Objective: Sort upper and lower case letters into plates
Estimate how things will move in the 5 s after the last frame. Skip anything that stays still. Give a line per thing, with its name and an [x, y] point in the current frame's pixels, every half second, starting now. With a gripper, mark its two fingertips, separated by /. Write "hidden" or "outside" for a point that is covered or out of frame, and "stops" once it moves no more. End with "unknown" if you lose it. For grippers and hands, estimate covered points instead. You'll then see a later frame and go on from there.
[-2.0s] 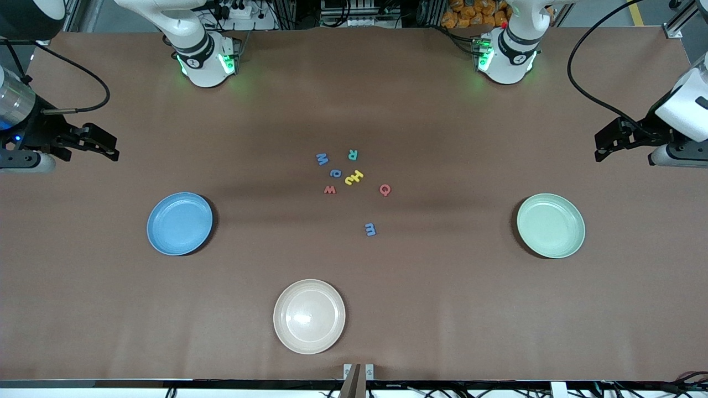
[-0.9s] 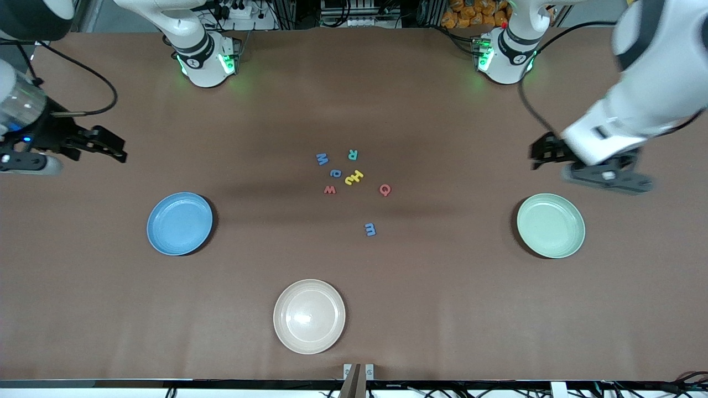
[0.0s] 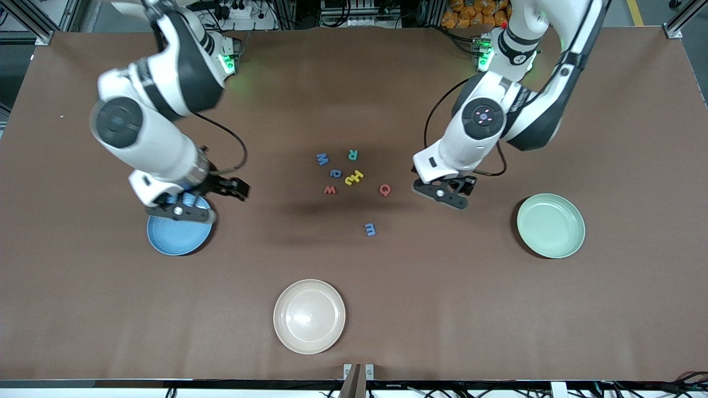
robot's left gripper: [421, 179]/[452, 192] [398, 174]/[428, 185] [384, 172]/[412, 180] [377, 179]/[403, 186] [373, 182]/[397, 189] [374, 184]/[396, 190] [375, 185]/[396, 191] [378, 187]/[393, 191] [385, 197]/[396, 199] [422, 222]/[433, 224] [486, 232]/[498, 233]
robot's right gripper: [208, 193]/[243, 198] [248, 205]/[280, 211] [263, 208]/[295, 210] [269, 213]/[300, 214] [289, 220]/[320, 219] [305, 223]/[335, 220] [289, 233]/[320, 231] [280, 236]/[311, 234] [281, 235]/[311, 234] [311, 223]/[341, 221] [340, 221]/[370, 219]

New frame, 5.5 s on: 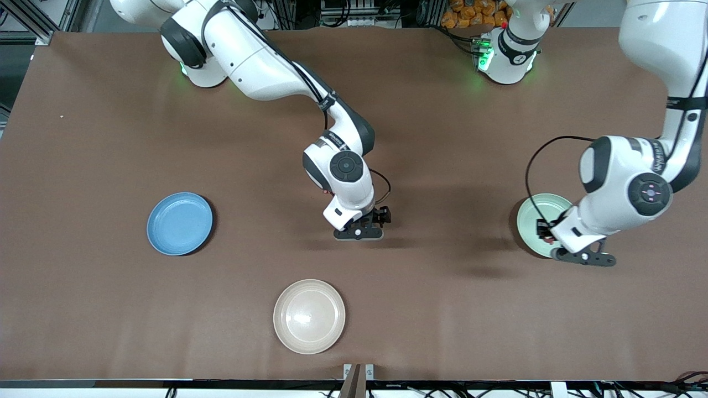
robot's left gripper: [539, 236]/[552, 238] [551, 230]/[563, 232] [535, 232]/[567, 237] [508, 228]/[542, 235] [493, 226]/[528, 235] [490, 225]/[524, 234] [492, 225]/[526, 234] [492, 225]/[527, 233] [468, 219]/[503, 226] [399, 190]/[431, 198] [354, 165]/[382, 174]
robot's right gripper: [351, 225]/[380, 224] [353, 227]/[382, 227] [355, 226]/[383, 227] [355, 227]/[382, 227] [356, 228]/[379, 228] [364, 229]/[377, 229] [364, 228]/[373, 228] [343, 235]/[353, 236] [275, 242]/[285, 244] [179, 246]/[189, 249] [176, 245]/[186, 248]

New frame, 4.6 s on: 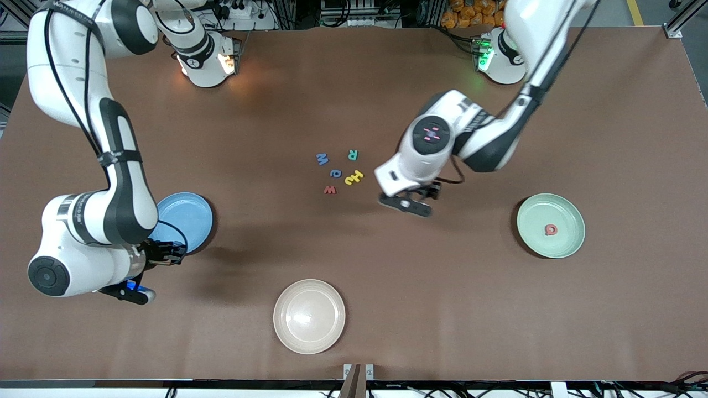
robot's left gripper: [391, 186]/[422, 196] [349, 161]/[377, 171] [341, 163]/[366, 172] [343, 166]/[367, 174] [347, 168]/[369, 176] [350, 170]/[369, 176] [351, 172]/[366, 177] [352, 173]/[364, 177] [355, 177]/[365, 180] [375, 196]/[386, 198] [441, 230]/[454, 230]
robot's right gripper: [174, 245]/[183, 248] [177, 242]/[186, 245] [172, 229]/[181, 231] [160, 225]/[186, 231] [157, 229]/[187, 234] [143, 234]/[173, 241] [143, 230]/[174, 237] [145, 230]/[175, 238] [146, 228]/[176, 239] [163, 229]/[193, 239] [209, 221]/[240, 227]

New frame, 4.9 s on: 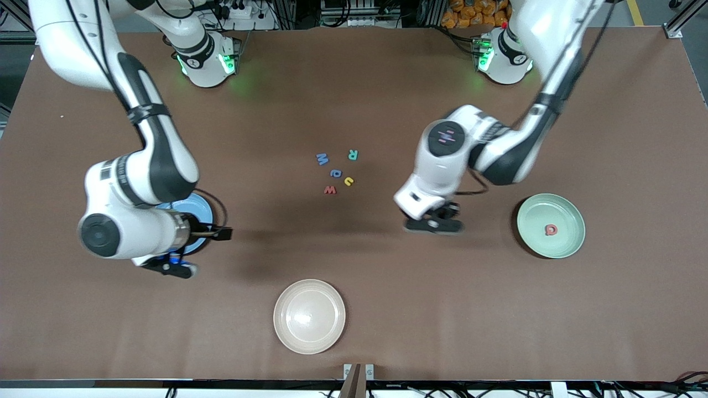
yellow letter H: hidden hidden [550, 249] [574, 246] [556, 234] [539, 233] [538, 233] hidden hidden [538, 233] [538, 233]
robot's left gripper: [418, 223]/[431, 223] [504, 245]/[517, 245] [544, 247]/[557, 248] [567, 243]/[581, 244] [552, 232]/[564, 233] [539, 229]/[561, 228] [525, 227]/[558, 227] [500, 222]/[533, 223] [487, 213]/[521, 216] [463, 203]/[498, 206] [434, 190]/[468, 193]
robot's right gripper: [197, 224]/[228, 230] [241, 217]/[274, 221] [295, 197]/[327, 200] [321, 190]/[349, 190] [319, 192]/[346, 192] [313, 191]/[341, 191] [312, 190]/[340, 189] [313, 189]/[341, 189] [314, 189]/[340, 189] [316, 189]/[339, 189] [322, 190]/[336, 190]

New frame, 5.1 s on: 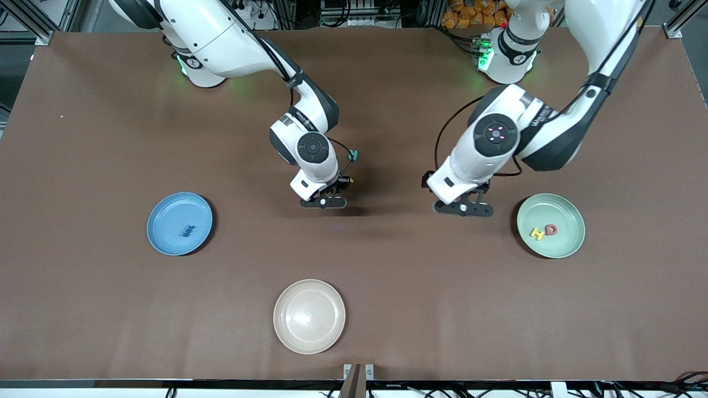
teal letter R: [353, 155] [353, 155] [353, 155] [353, 155] [353, 155] [353, 155] hidden hidden hidden [359, 174] [398, 219]
robot's left gripper: [431, 189]/[465, 192] [405, 172]/[438, 175] [396, 166]/[427, 168] [358, 145]/[388, 148] [340, 136]/[368, 138] [341, 142]/[365, 144] [344, 150]/[366, 152] [345, 153]/[363, 155] [348, 155]/[359, 155] [346, 168]/[354, 168] [391, 221]/[401, 220]
robot's right gripper: [322, 190]/[335, 190] [322, 191]/[334, 191] [307, 195]/[318, 195] [253, 201]/[266, 201] [185, 213]/[197, 212] [164, 214]/[180, 212] [154, 216]/[183, 212] [152, 218]/[183, 214] [166, 216]/[197, 214] [173, 216]/[204, 214] [223, 204]/[253, 204]

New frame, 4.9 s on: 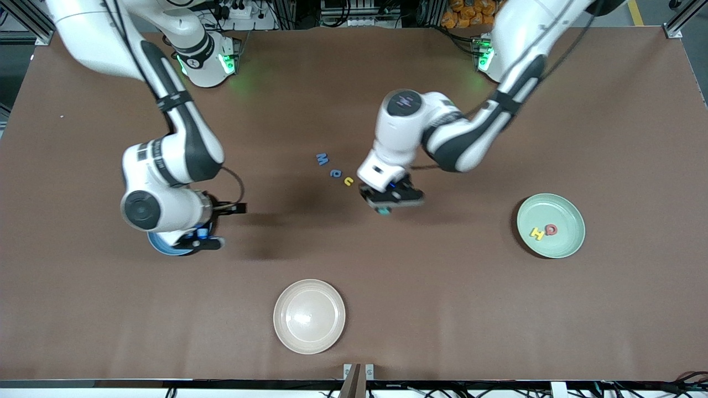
teal letter R: [384, 210] [436, 242] hidden hidden hidden hidden hidden [548, 238] stops
robot's left gripper: [374, 206]/[384, 206] [432, 244]/[442, 243] [490, 258]/[500, 258] [537, 248]/[547, 250] [541, 229]/[554, 231] [524, 225]/[559, 229] [525, 213]/[567, 216] [534, 203]/[577, 204] [546, 196]/[588, 199] [508, 180]/[550, 187] [430, 158]/[468, 169]
robot's right gripper: [208, 209]/[238, 209] [275, 185]/[306, 184] [319, 168]/[347, 167] [320, 166]/[347, 164] [321, 170]/[348, 167] [322, 172]/[349, 169] [327, 173]/[346, 171] [332, 173]/[344, 171] [326, 174]/[337, 173] [268, 184]/[280, 183] [189, 206]/[201, 204]

